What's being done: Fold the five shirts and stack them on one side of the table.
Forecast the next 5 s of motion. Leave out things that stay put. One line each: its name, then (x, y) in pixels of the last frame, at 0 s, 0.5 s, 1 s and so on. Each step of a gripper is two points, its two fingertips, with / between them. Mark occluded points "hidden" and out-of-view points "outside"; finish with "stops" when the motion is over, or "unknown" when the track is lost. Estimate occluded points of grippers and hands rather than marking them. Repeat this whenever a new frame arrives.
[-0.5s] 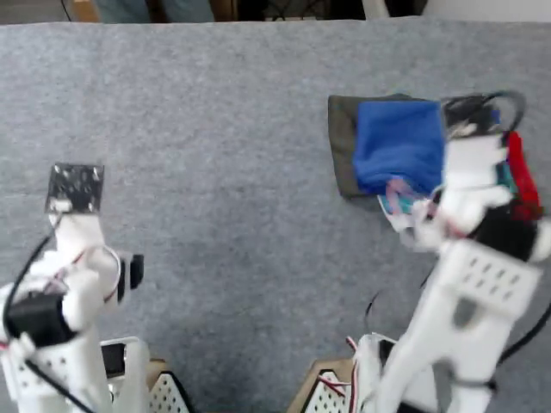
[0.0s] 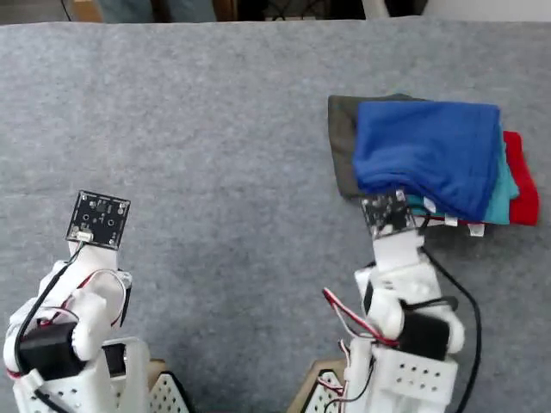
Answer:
left gripper: (121, 305)/(127, 301) (130, 306)/(136, 303) (138, 307)/(145, 305) stops
right gripper: (375, 270)/(388, 270) (372, 277)/(384, 277) (369, 285)/(379, 285) stops

